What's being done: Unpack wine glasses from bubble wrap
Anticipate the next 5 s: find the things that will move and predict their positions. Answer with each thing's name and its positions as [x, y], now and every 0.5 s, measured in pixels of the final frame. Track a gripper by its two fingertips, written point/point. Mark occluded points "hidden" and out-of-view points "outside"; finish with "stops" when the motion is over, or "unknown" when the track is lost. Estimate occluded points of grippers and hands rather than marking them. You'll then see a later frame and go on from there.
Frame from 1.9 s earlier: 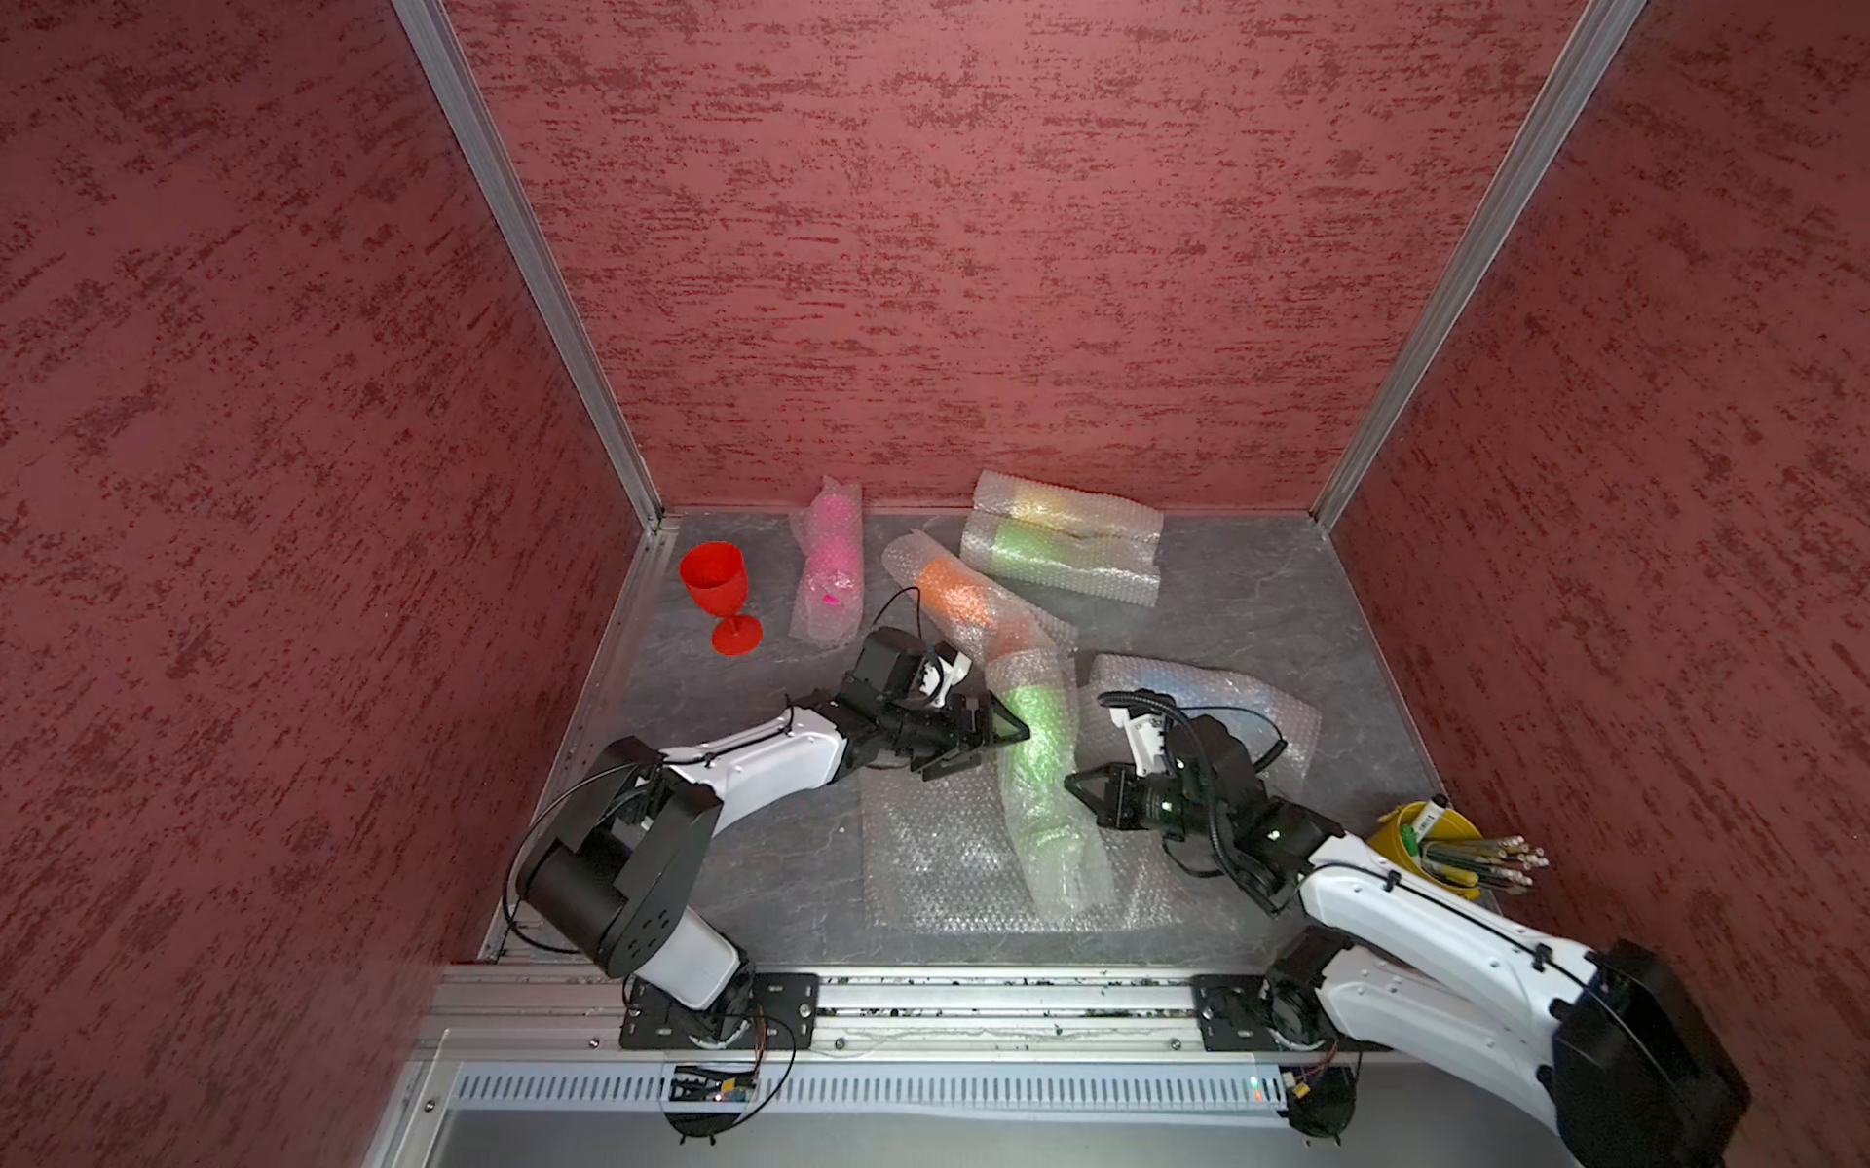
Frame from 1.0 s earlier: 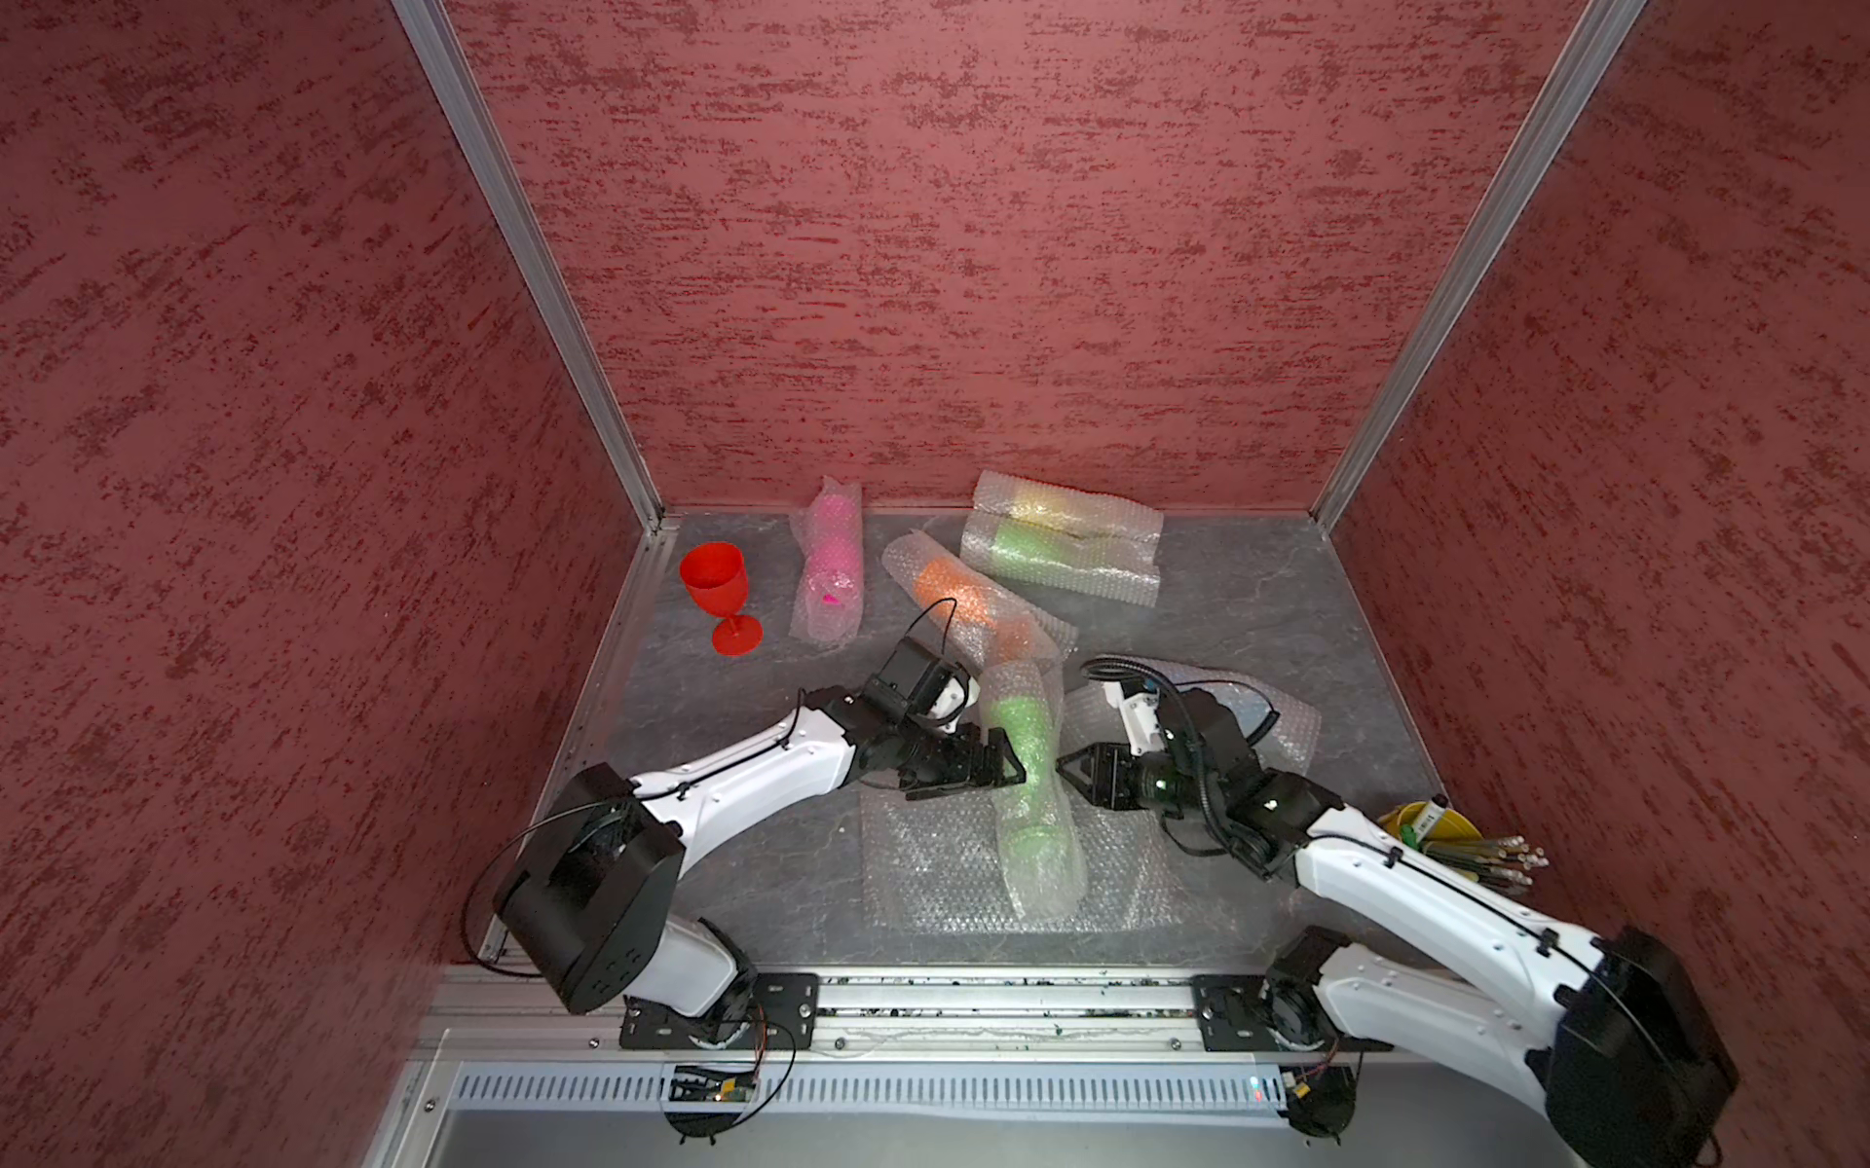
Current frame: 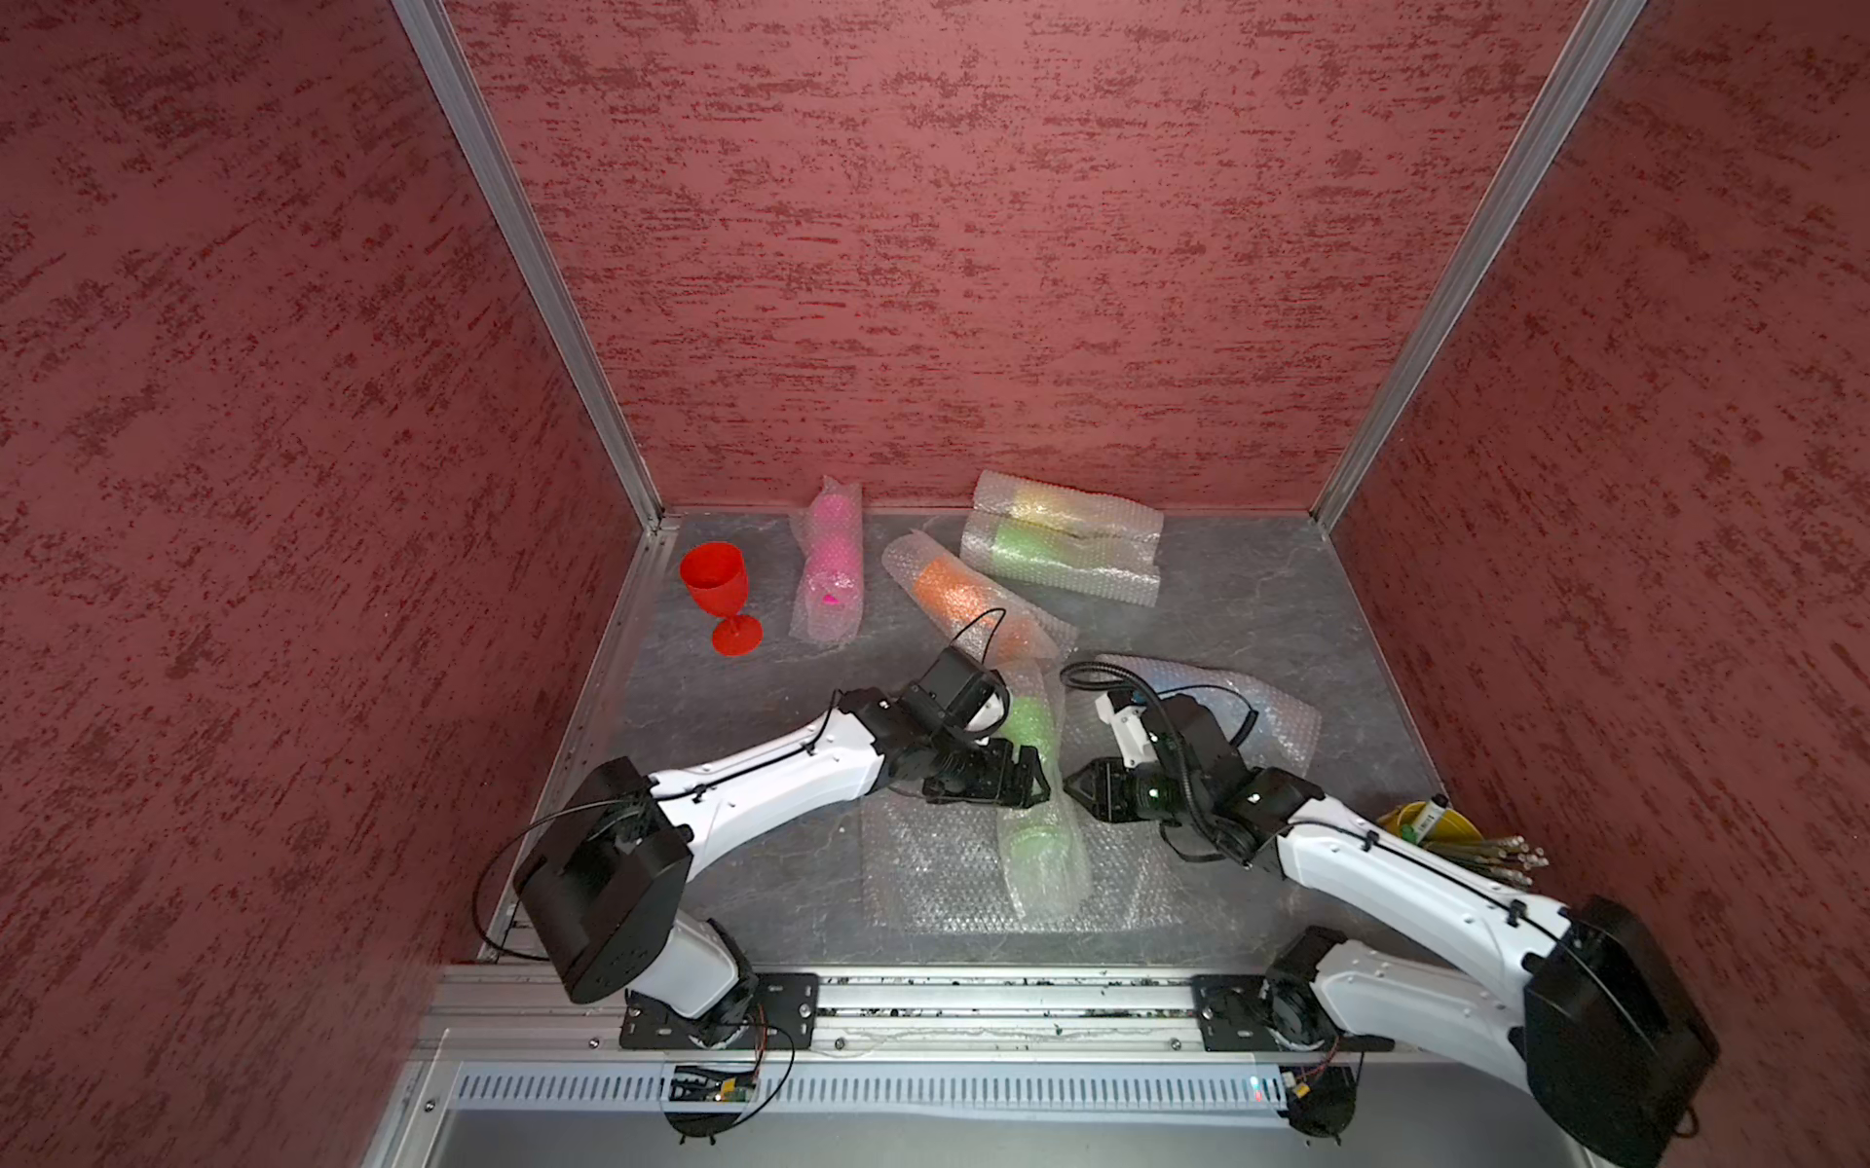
green wine glass: [1031, 768] [1031, 768] [1031, 768] [1031, 768] [1030, 768] [1027, 768] [1024, 768] [1015, 765] [995, 762] stops
robot's left gripper: [985, 793]/[1047, 796] [984, 794]/[1046, 797] [985, 800]/[1048, 804] [988, 804]/[1047, 808] [991, 805]/[1024, 807] [994, 805]/[1027, 806] [1002, 812]/[1016, 812] [995, 811]/[998, 811] [978, 815]/[980, 815] [939, 817]/[971, 809] [945, 800]/[1001, 796]

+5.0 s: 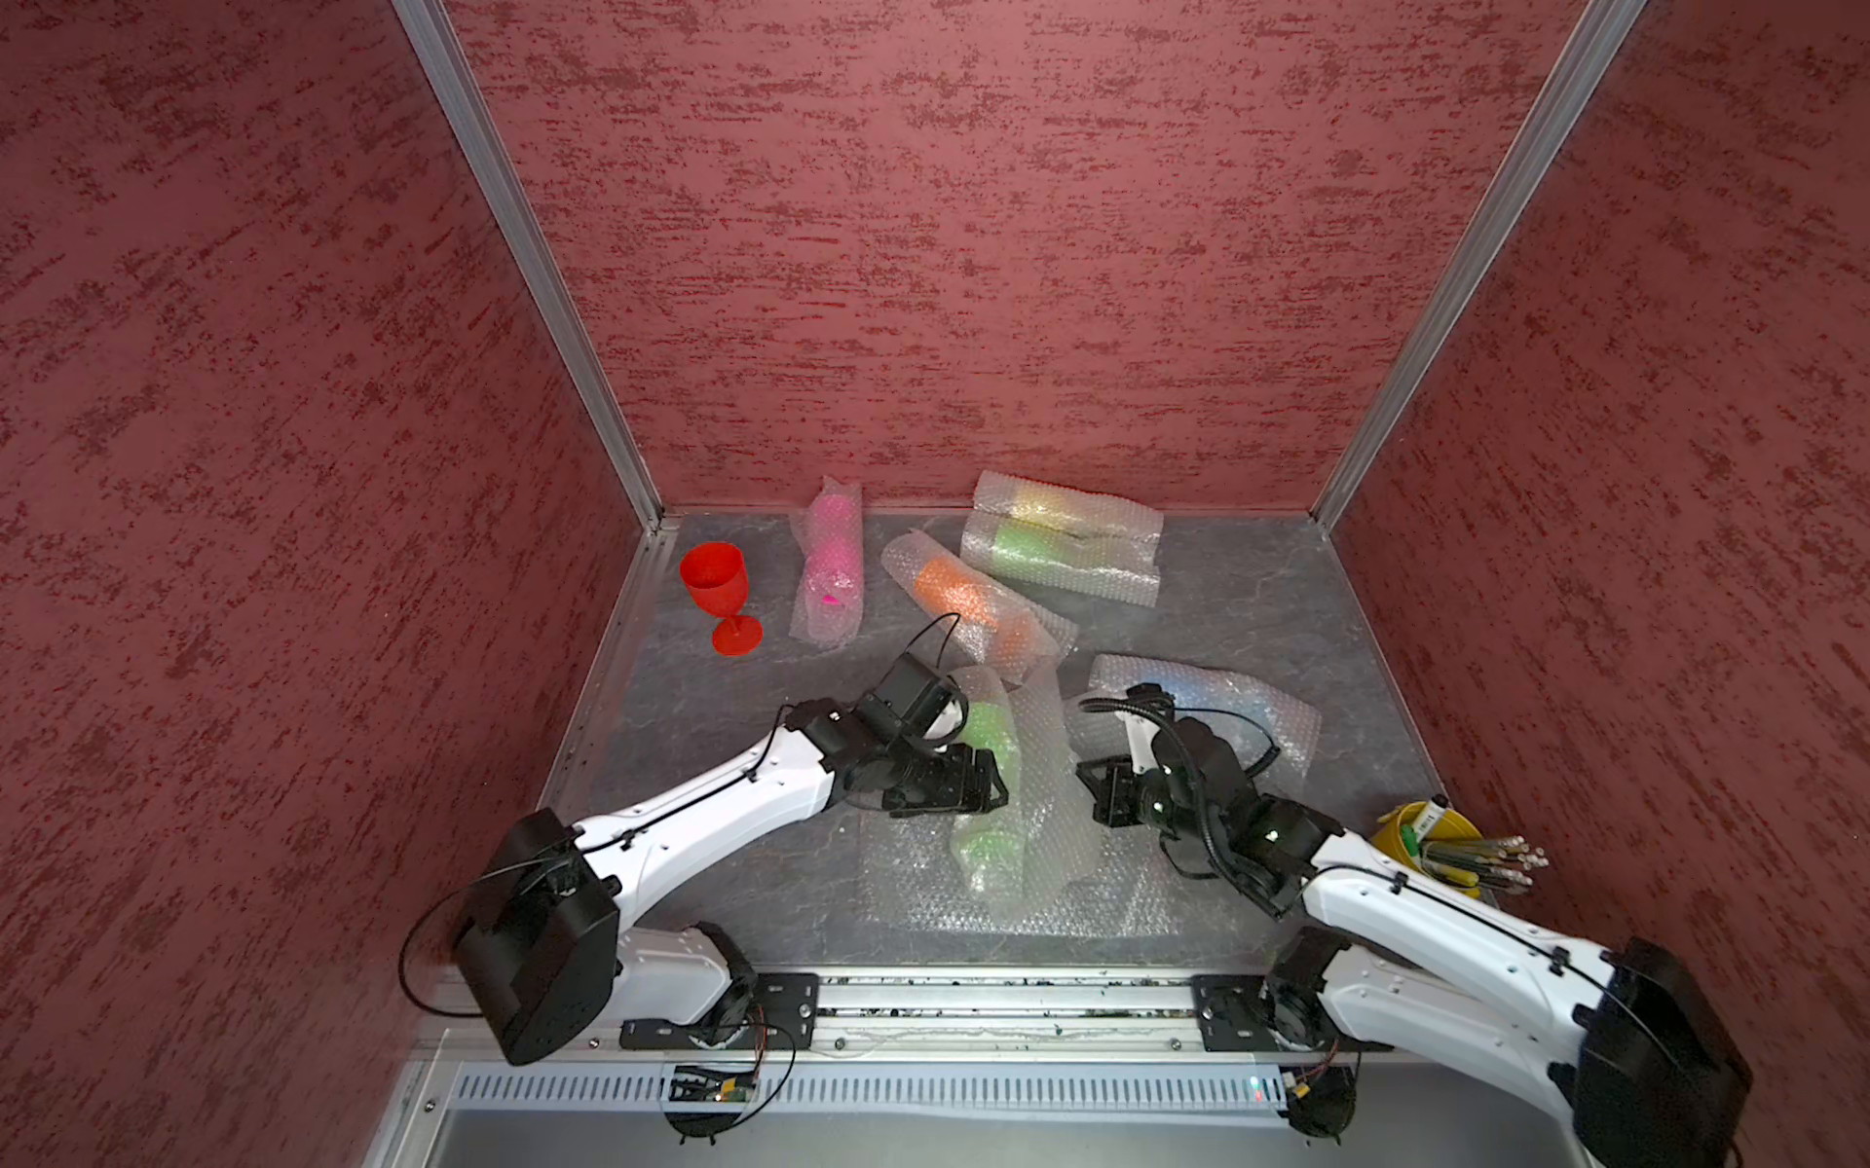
clear bubble wrap sheet: [1014, 785] [1005, 788] [1007, 790] [1014, 795] [1018, 800] [1021, 804] [1023, 804] [1026, 797] [1040, 800] stops
robot's left gripper: [947, 802]/[1004, 799] [930, 812]/[984, 813] [930, 800]/[959, 799] [932, 802]/[971, 802] [943, 792]/[1002, 792] [914, 814]/[964, 809] [943, 794]/[951, 793] [950, 788]/[953, 787] [967, 791]/[970, 790] [914, 812]/[956, 804] [920, 772]/[977, 771]
robot's right gripper: [1078, 769]/[1078, 769] [1075, 767]/[1076, 767] [1086, 770]/[1086, 770] [1099, 768]/[1099, 768] [1096, 788]/[1097, 788] [1097, 792]/[1097, 791] [1093, 779]/[1094, 779] [1104, 774]/[1105, 774] [1125, 771]/[1125, 771] [1127, 788]/[1157, 793] [1105, 755]/[1117, 756]

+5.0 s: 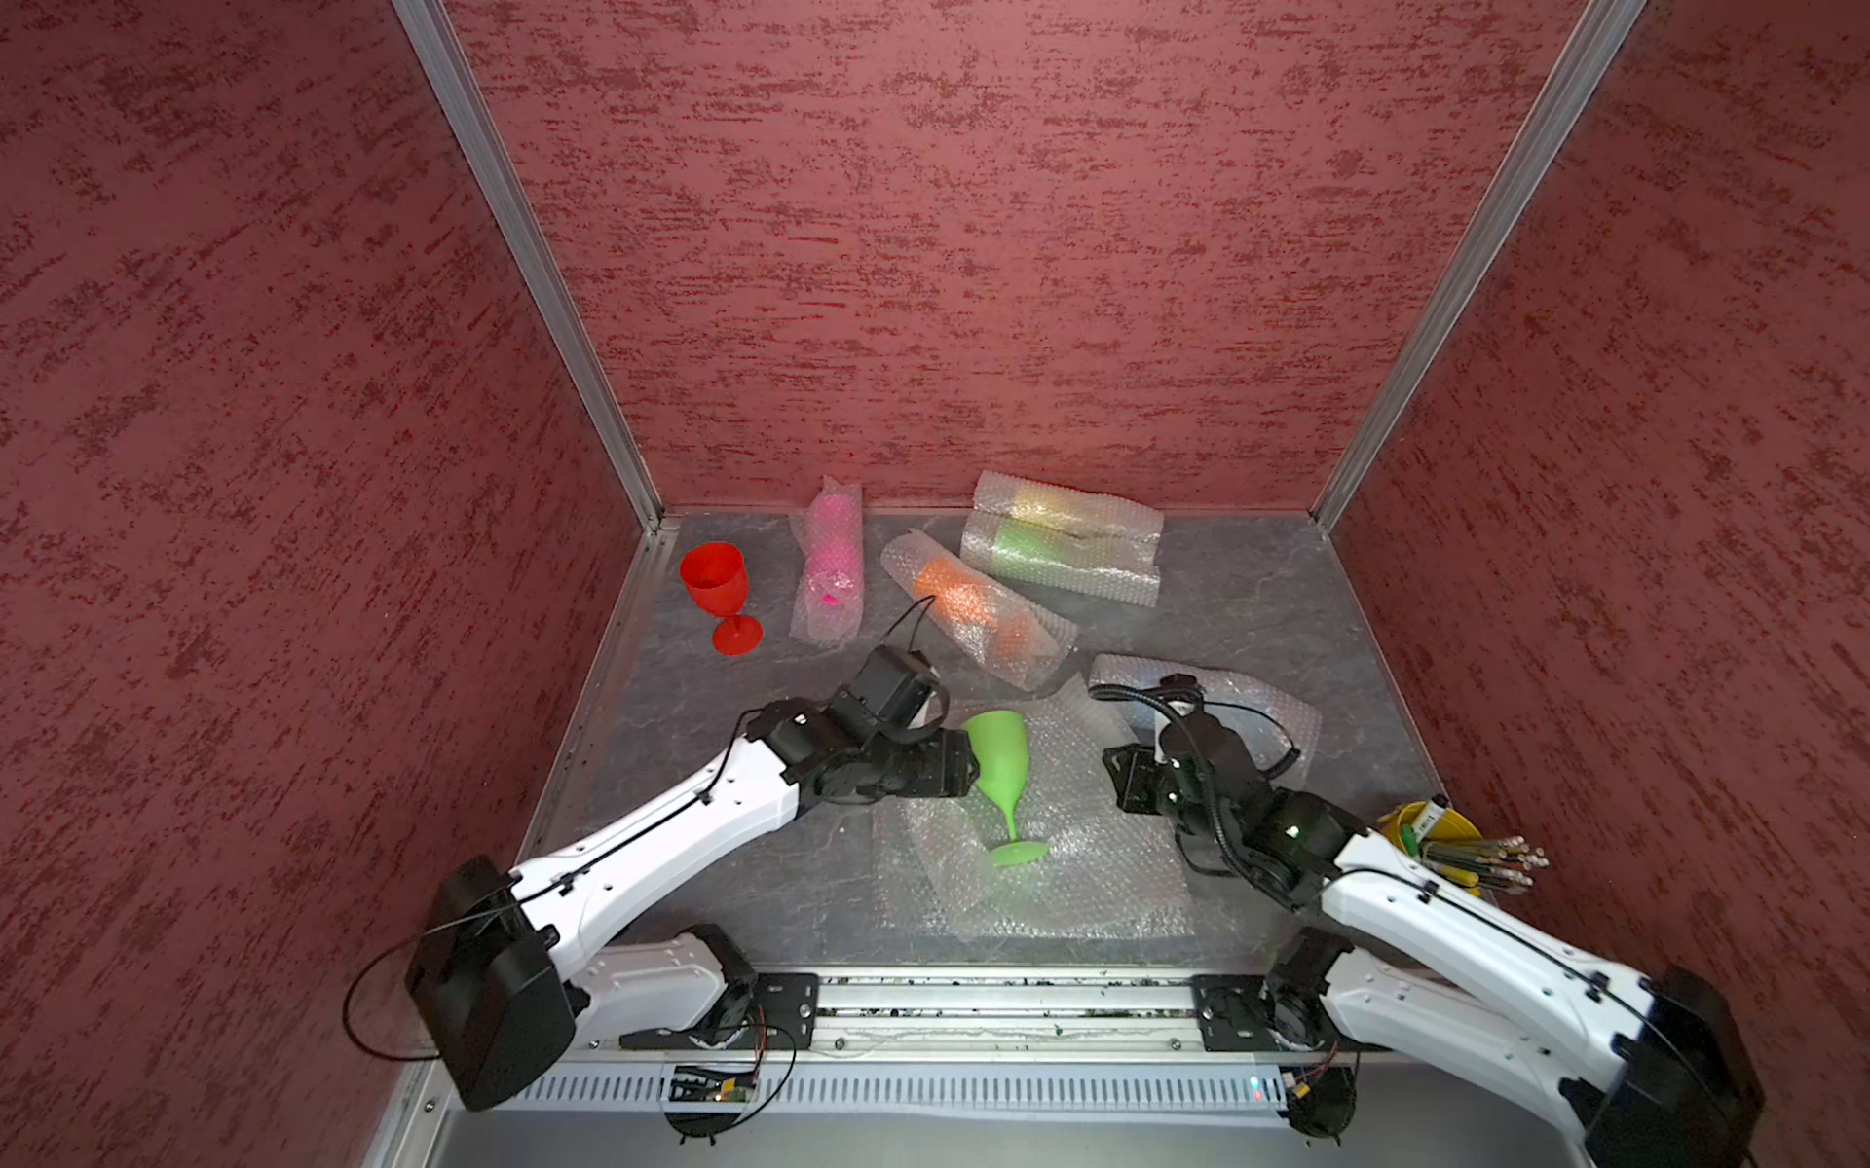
green wine glass: [1002, 777] [1002, 777] [993, 777] [998, 773] [999, 771] [999, 771] [999, 771] [979, 756] [891, 698] [815, 659] [719, 644]
robot's left gripper: [920, 772]/[977, 771] [944, 817]/[999, 820] [878, 802]/[924, 777] [886, 774]/[931, 745] [913, 700]/[975, 688] [965, 729]/[1034, 723] [969, 742]/[1026, 735] [949, 718]/[1007, 713] [848, 662]/[903, 657] [775, 642]/[834, 646] [671, 632]/[723, 613]
robot's right gripper: [1105, 755]/[1117, 756] [1113, 767]/[1116, 767] [1133, 785]/[1136, 786] [1142, 773]/[1158, 780] [1124, 726]/[1172, 743] [1126, 727]/[1177, 746] [1127, 726]/[1178, 743] [1127, 711]/[1176, 727] [1117, 707]/[1164, 719] [1111, 700]/[1157, 711] [1097, 695]/[1141, 704]

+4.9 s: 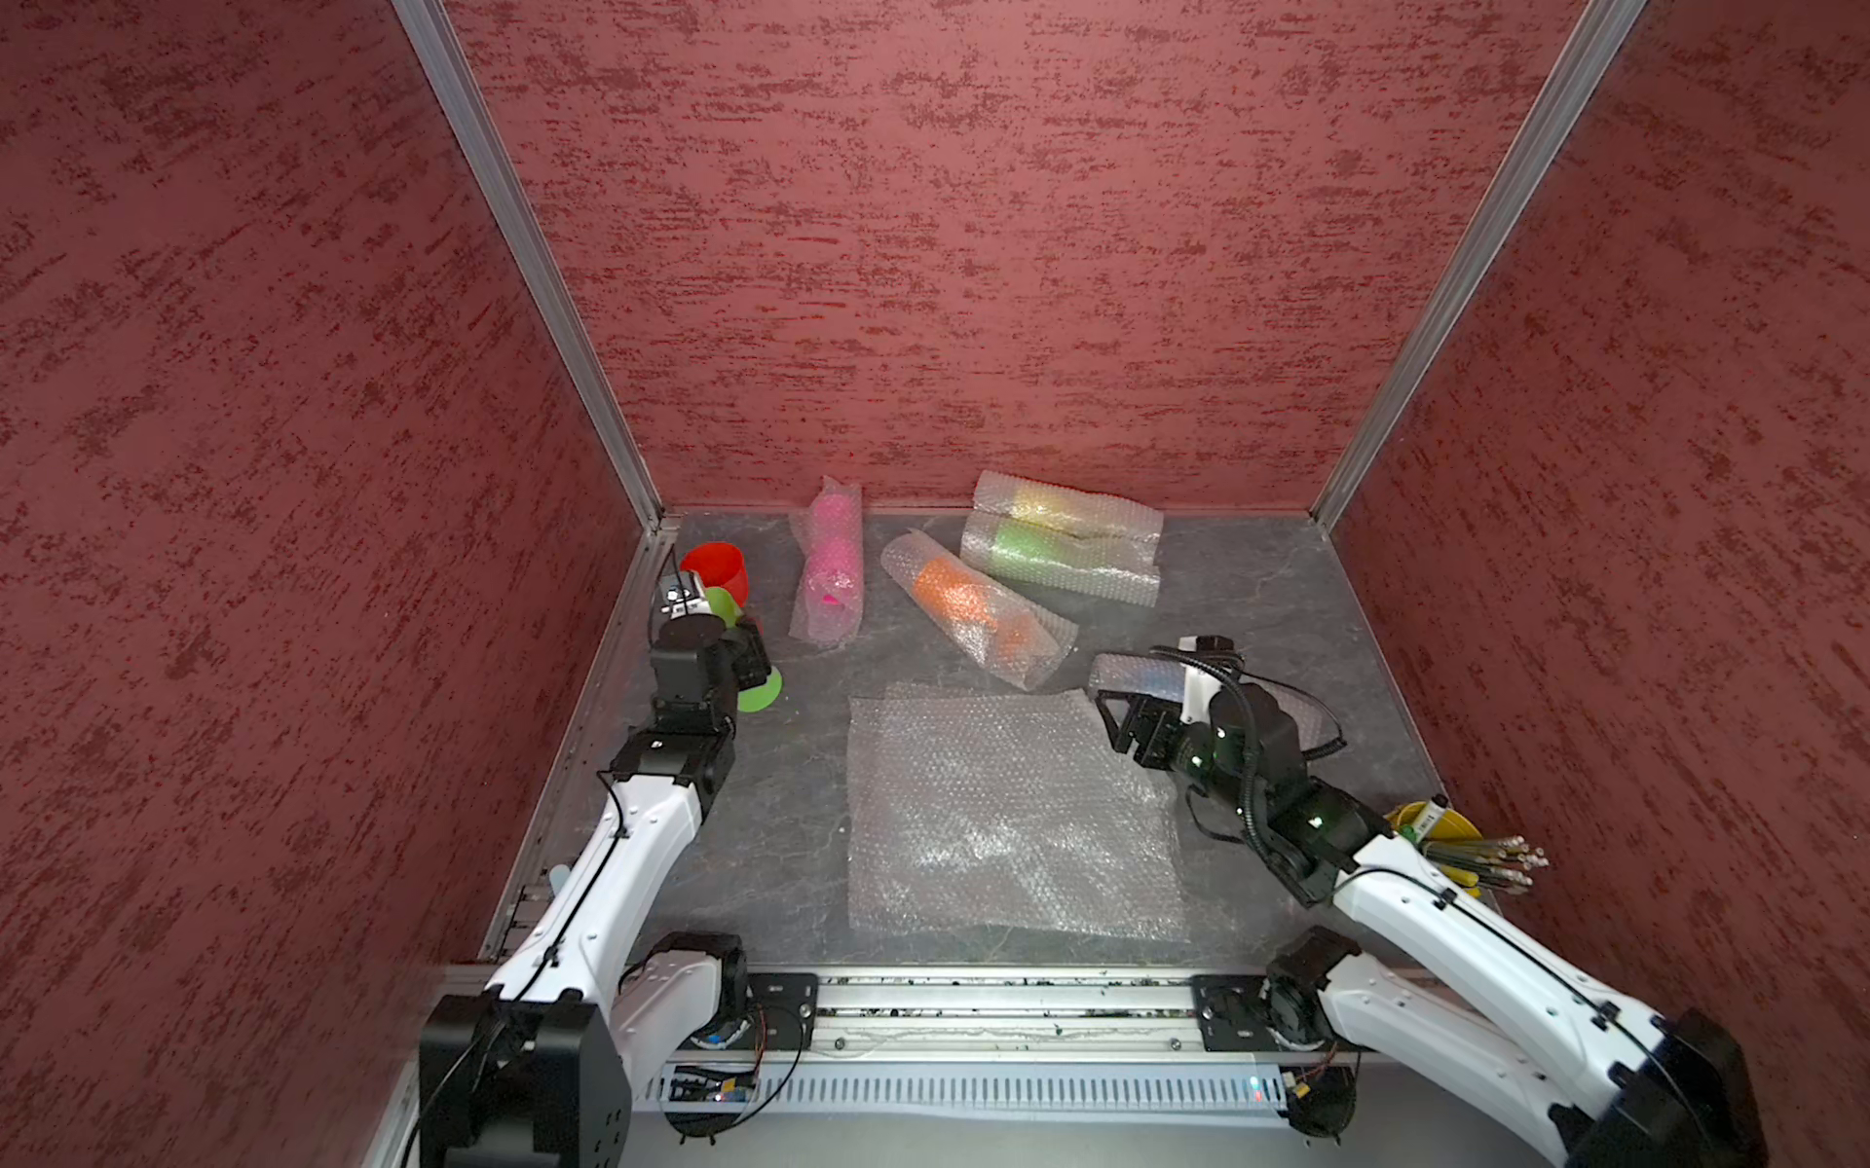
green wine glass: [730, 645] [675, 639] stops
robot's left gripper: [689, 635]/[743, 620] [627, 638]/[674, 613] [617, 645]/[666, 620] [607, 636]/[653, 608] [615, 633]/[664, 605] [613, 632]/[676, 599] [596, 616]/[664, 576] [566, 589]/[642, 541] [820, 547]/[909, 558] [820, 663]/[895, 655] [796, 707]/[871, 695]
robot's right gripper: [1098, 695]/[1143, 704] [1092, 696]/[1137, 704] [1092, 697]/[1137, 705] [1092, 697]/[1137, 704] [1090, 700]/[1136, 707] [1088, 701]/[1136, 708] [1088, 701]/[1136, 708] [1092, 698]/[1141, 705] [1084, 664]/[1136, 669] [1048, 632]/[1105, 624] [975, 608]/[1032, 584]

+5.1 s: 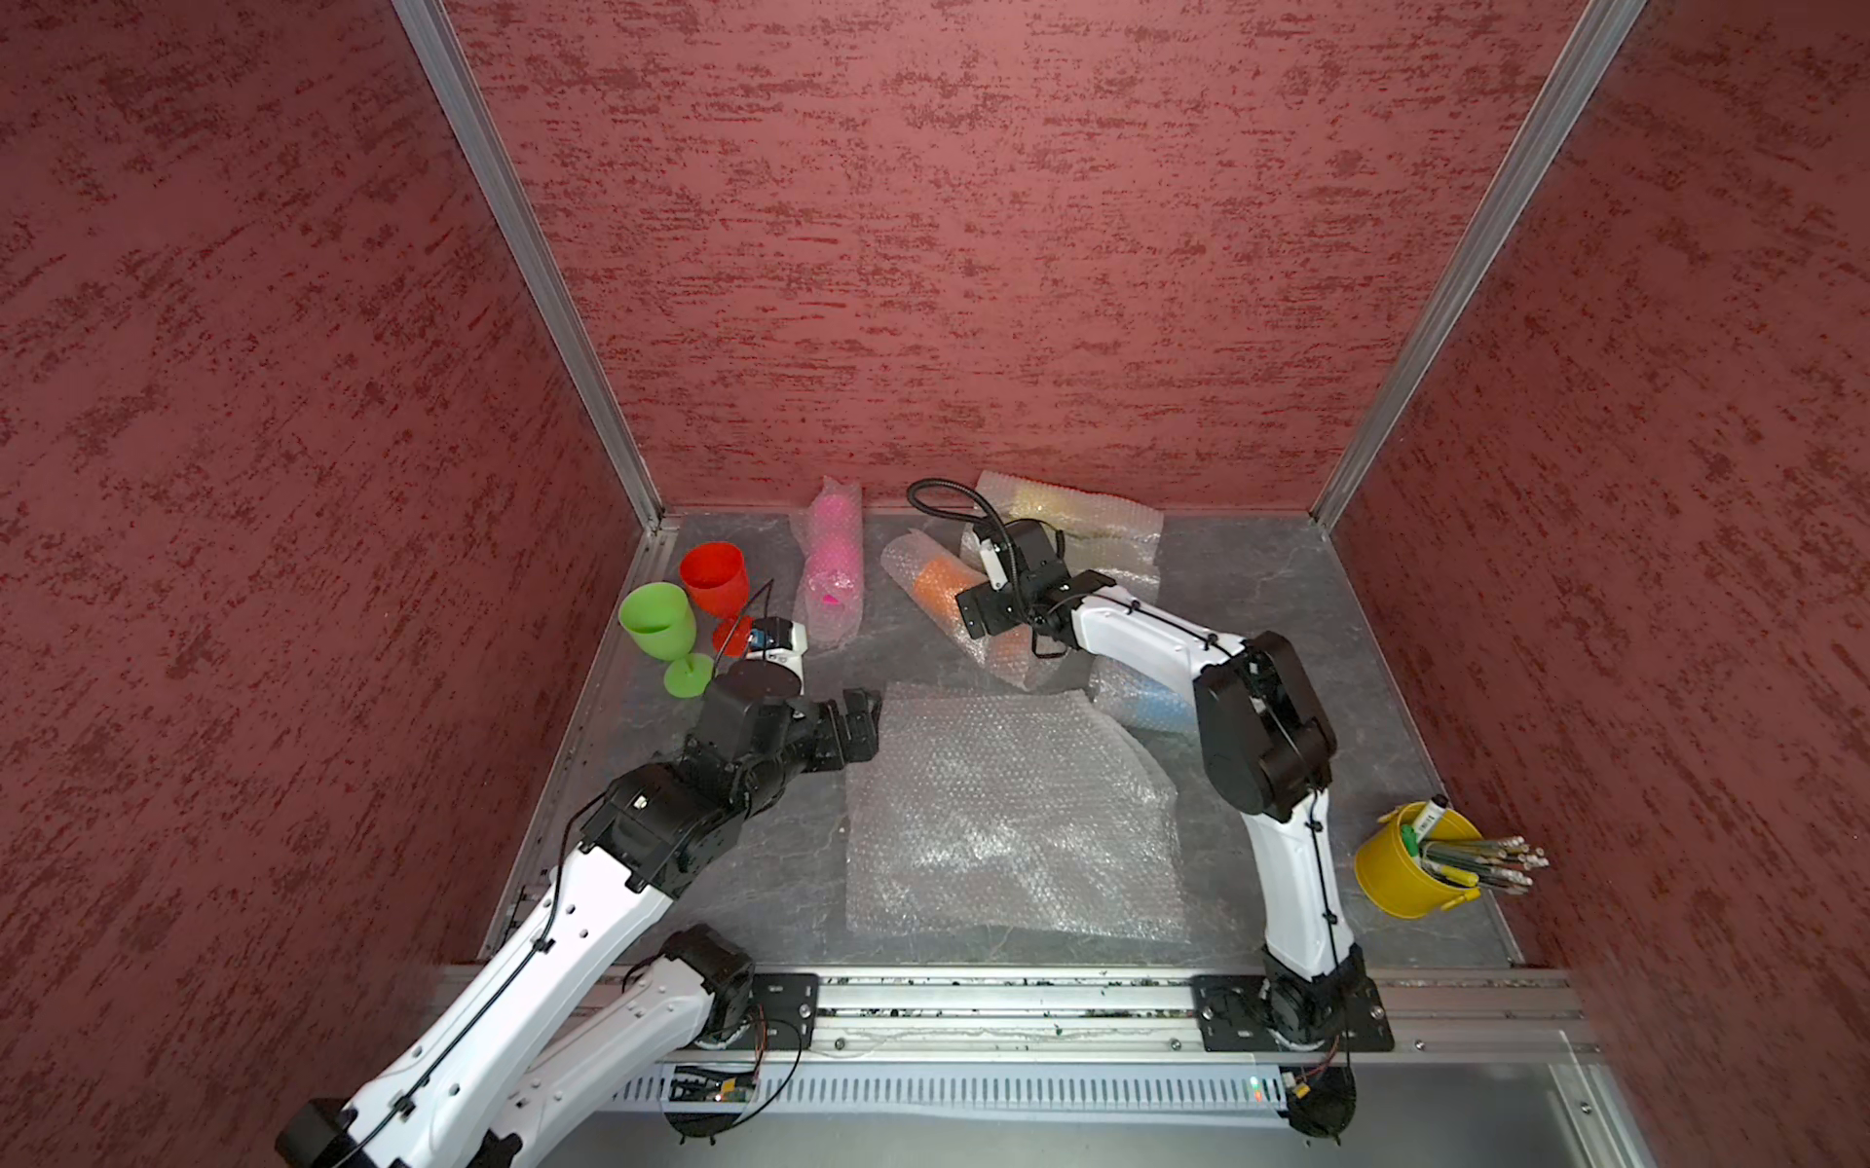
orange wine glass: [973, 607] [968, 607] [960, 594] [965, 532] [996, 610] [1034, 745] [1020, 745] [1013, 731] [996, 783] stops
clear bubble wrap sheet: [979, 607] [974, 607] [964, 594] [970, 534] [1000, 614] [1037, 750] [1025, 748] [1015, 738] [996, 794] stops
robot's left gripper: [800, 705]/[877, 697] [787, 700]/[865, 690] [786, 698]/[864, 688] [777, 696]/[856, 684] [776, 696]/[854, 683] [782, 697]/[859, 685] [802, 705]/[878, 694] [857, 733]/[928, 719] [917, 761]/[981, 761] [966, 800]/[1015, 803] [991, 805]/[1010, 805]
robot's right gripper: [966, 604]/[1021, 579] [938, 599]/[979, 575] [937, 576]/[969, 558] [950, 503]/[984, 488] [1005, 567]/[1038, 559] [1038, 749]/[1065, 754] [1038, 727]/[1039, 728] [1035, 706]/[1035, 706] [1015, 770]/[1016, 770] [1011, 785]/[1011, 785] [1005, 786]/[1005, 786]

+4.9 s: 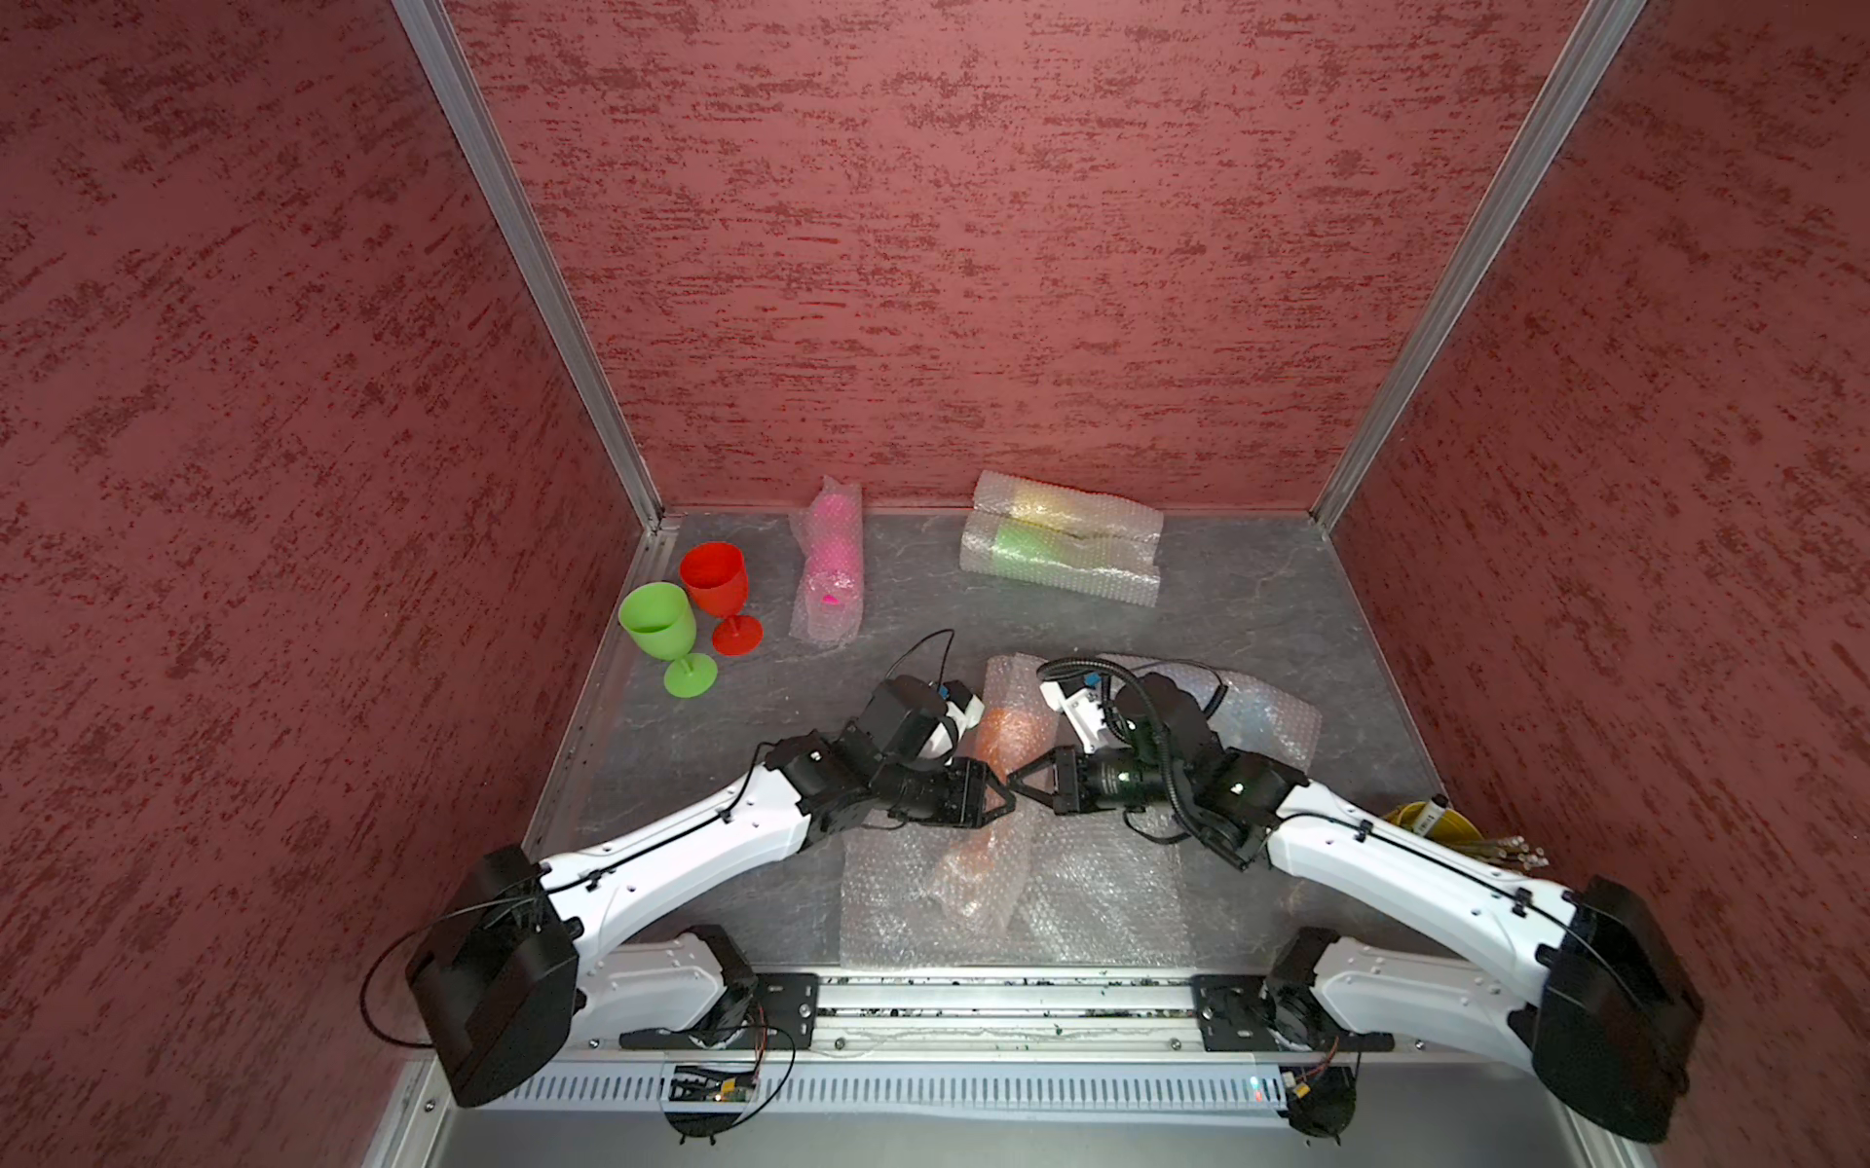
clear bubble wrap sheet: [996, 794] [985, 786] [985, 794] [993, 815] [999, 829] [1002, 829] [1019, 806] [1028, 818] stops
robot's left gripper: [986, 804]/[1013, 805] [978, 800]/[980, 799] [961, 803]/[962, 803] [959, 810]/[960, 810] [961, 829]/[962, 829] [956, 826]/[957, 826] [930, 833]/[931, 832] [939, 853]/[940, 852] [930, 844]/[936, 843] [903, 838]/[953, 827] [922, 788]/[974, 783]
robot's right gripper: [1006, 784]/[1006, 784] [1017, 773]/[1018, 773] [1051, 767]/[1052, 766] [1069, 781]/[1070, 780] [1071, 790]/[1071, 790] [1076, 782]/[1076, 782] [1117, 776]/[1118, 776] [1124, 778]/[1124, 778] [1133, 800]/[1134, 800] [1128, 770]/[1167, 778] [1094, 747]/[1098, 748]

